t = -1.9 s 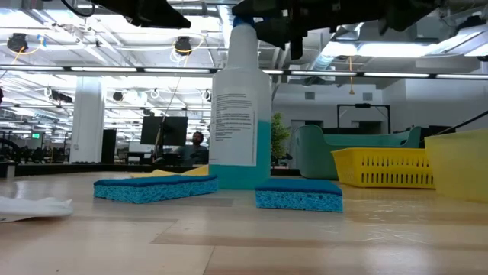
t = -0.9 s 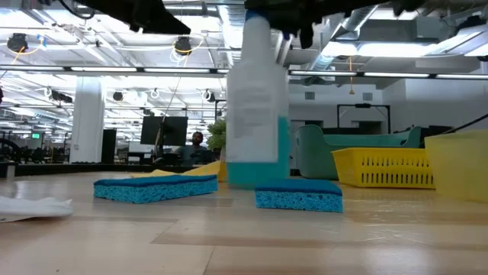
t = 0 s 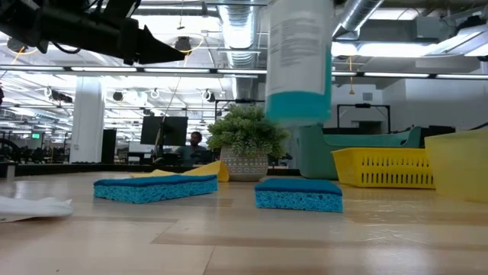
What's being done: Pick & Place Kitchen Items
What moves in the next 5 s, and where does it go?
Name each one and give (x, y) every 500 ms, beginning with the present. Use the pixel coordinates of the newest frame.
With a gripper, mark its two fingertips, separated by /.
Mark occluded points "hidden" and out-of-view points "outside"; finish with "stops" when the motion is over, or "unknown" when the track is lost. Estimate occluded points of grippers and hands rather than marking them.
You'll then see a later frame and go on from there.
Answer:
spray bottle with blue liquid: (300, 55) (329, 47) (368, 43) (412, 45) (458, 55) hidden hidden hidden hidden hidden hidden
translucent yellow bin: (461, 165) (461, 165) (461, 165) (461, 165) (461, 165) (461, 165) (462, 165) (462, 165) (466, 165) (470, 165) (475, 165)
robot's left gripper: (181, 58)/(185, 57) (181, 56)/(185, 55) (182, 57)/(185, 55) (182, 58)/(185, 56) (182, 56)/(186, 53) (182, 50)/(187, 45) (183, 46)/(187, 40) stops

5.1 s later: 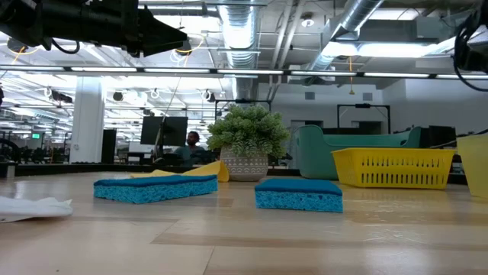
robot's right gripper: outside outside outside/(444, 7) outside outside/(404, 16) (401, 81)/(401, 82) (408, 117)/(408, 117) (412, 121)/(412, 121) (435, 125)/(435, 125) (457, 125)/(457, 125) (486, 111)/(486, 111)

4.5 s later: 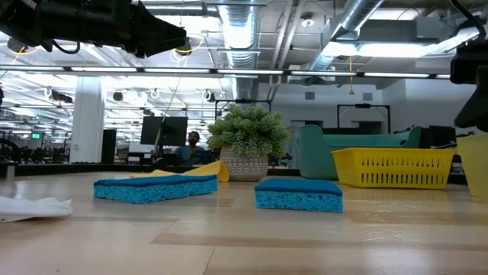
robot's left gripper: (185, 42)/(187, 34) (185, 42)/(187, 34) (185, 42)/(187, 34) (185, 41)/(187, 34) (185, 42)/(187, 35) (185, 42)/(187, 35) (185, 43)/(187, 36) (185, 44)/(186, 37) (188, 50)/(189, 44) stops
robot's right gripper: (457, 125)/(457, 125) (486, 111)/(486, 111) outside outside outside outside outside (484, 136)/(484, 136) (485, 142)/(485, 142) (481, 139)/(481, 139) (451, 120)/(451, 120)

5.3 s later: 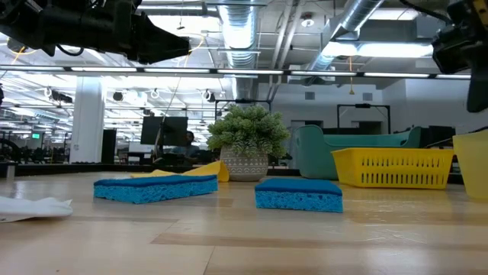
translucent yellow bin: (474, 164) (474, 164) (471, 164) (467, 165) (464, 165) (461, 165) stops
robot's left gripper: (188, 51)/(189, 45) (188, 52)/(189, 46) (188, 58)/(188, 53) (188, 59)/(188, 54) (188, 59)/(188, 55) (188, 59)/(188, 55) (188, 59)/(188, 54) (188, 58)/(187, 52) (188, 60)/(187, 55) (188, 57)/(188, 52) (190, 61)/(189, 56)
robot's right gripper: (471, 111)/(471, 111) outside (465, 140)/(465, 140) (445, 147)/(445, 147) (437, 148)/(437, 148) (429, 147)/(429, 147) (443, 148)/(443, 148) (405, 89)/(405, 89) (340, 40)/(340, 40) (353, 61)/(353, 61) (364, 68)/(364, 68)

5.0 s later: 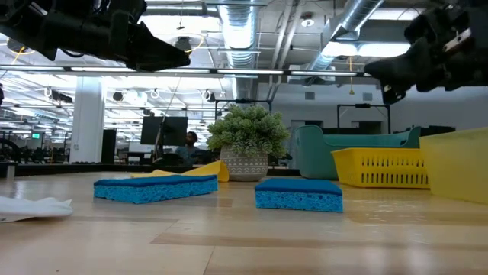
yellow cloth: (185, 174) (185, 174) (185, 174) (185, 174) (185, 174) (185, 174) (182, 174) (179, 174) (113, 163) (135, 99) (178, 60)
robot's left gripper: (190, 61)/(189, 56) (198, 67)/(199, 63) (188, 93)/(192, 96) (174, 126)/(180, 128) (177, 171)/(182, 176) (167, 187)/(168, 191) (161, 192)/(161, 193) (160, 193)/(160, 193) (127, 161)/(127, 161) (145, 81)/(145, 81) (182, 31)/(182, 31)
robot's right gripper: (364, 68)/(364, 68) (373, 64)/(373, 64) (387, 67)/(387, 67) (394, 62)/(394, 62) (397, 61)/(397, 61) (398, 61)/(398, 61) stops

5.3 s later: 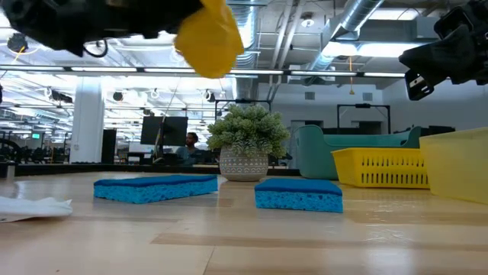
yellow cloth: (209, 34) (245, 42) (261, 48) (260, 51) (258, 56) (258, 61) (264, 58) (264, 58) (268, 57) (279, 52) (287, 47)
robot's left gripper: (205, 0)/(205, 0) (262, 24)/(262, 24) (262, 30)/(262, 30) (262, 31)/(262, 31) (261, 35)/(261, 35) (261, 42)/(261, 42) (261, 38)/(261, 38) (261, 38)/(261, 38) (261, 40)/(261, 40) (244, 52)/(245, 51) (191, 30)/(185, 27)
robot's right gripper: (402, 58)/(400, 60) (413, 42)/(408, 45) (416, 23)/(410, 28) (400, 3)/(375, 23) outside/(312, 5) outside/(270, 23) (263, 12)/(259, 34) (262, 21)/(260, 33) (262, 26)/(262, 27) (265, 24)/(265, 24) (286, 20)/(286, 20)

